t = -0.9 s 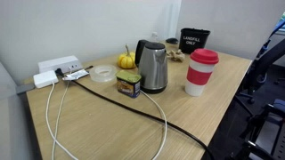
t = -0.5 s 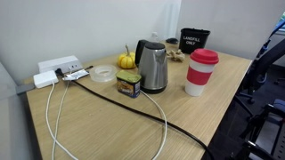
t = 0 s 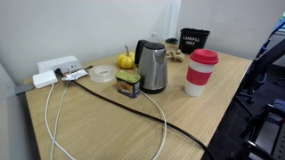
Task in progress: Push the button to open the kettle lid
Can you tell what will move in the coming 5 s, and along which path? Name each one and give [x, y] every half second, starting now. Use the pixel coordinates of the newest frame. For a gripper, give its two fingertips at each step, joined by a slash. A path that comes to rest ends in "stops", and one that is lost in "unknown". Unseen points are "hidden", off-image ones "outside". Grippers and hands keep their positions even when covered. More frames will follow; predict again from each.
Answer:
black robot gripper: outside outside outside outside outside [176, 12]/[193, 12] [167, 20]/[176, 21] [158, 29]/[159, 31] [156, 34]/[157, 35] [154, 39]/[155, 40] [154, 41]/[156, 42]

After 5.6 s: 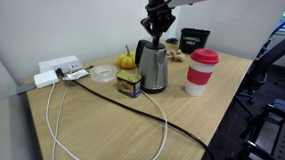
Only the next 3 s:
black kettle lid: [155, 46] [151, 34] [150, 32] stops
black robot gripper: [155, 44]/[156, 45] [154, 25]/[155, 26] [160, 8]/[162, 8] outside [219, 1]/[221, 2] [250, 7]/[253, 8] [253, 7]/[256, 8]

